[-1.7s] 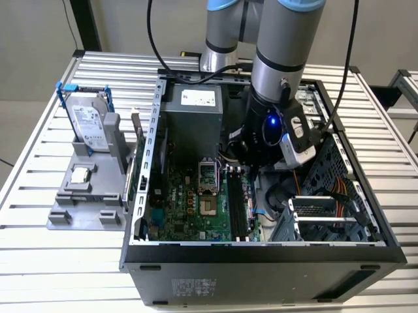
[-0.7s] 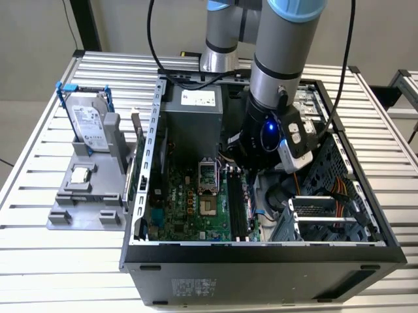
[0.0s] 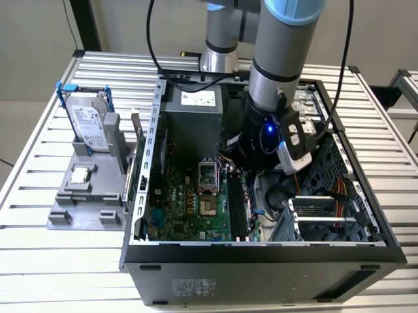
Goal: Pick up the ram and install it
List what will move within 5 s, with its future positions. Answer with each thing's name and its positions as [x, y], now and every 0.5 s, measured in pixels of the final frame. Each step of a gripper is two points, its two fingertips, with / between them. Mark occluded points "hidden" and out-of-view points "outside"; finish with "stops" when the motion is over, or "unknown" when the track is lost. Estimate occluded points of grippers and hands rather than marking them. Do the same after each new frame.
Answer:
RAM stick: [250, 190] [250, 191] [249, 192] [249, 194] [248, 195] [247, 196] [247, 198] [246, 199] stops
black robot gripper: [248, 188]/[252, 188] [248, 189]/[252, 189] [247, 190]/[251, 190] [247, 192]/[251, 192] [246, 193]/[250, 193] [245, 195]/[249, 195] [245, 196]/[249, 196] [244, 197]/[248, 197] stops

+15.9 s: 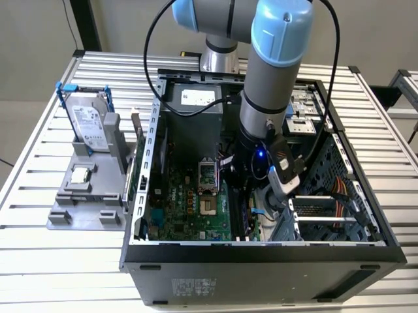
black robot gripper: [239, 204]/[250, 204] [239, 201]/[250, 201] [239, 198]/[251, 198] [240, 195]/[251, 195] [240, 192]/[252, 192] [241, 191]/[251, 191] [243, 191]/[249, 191] stops

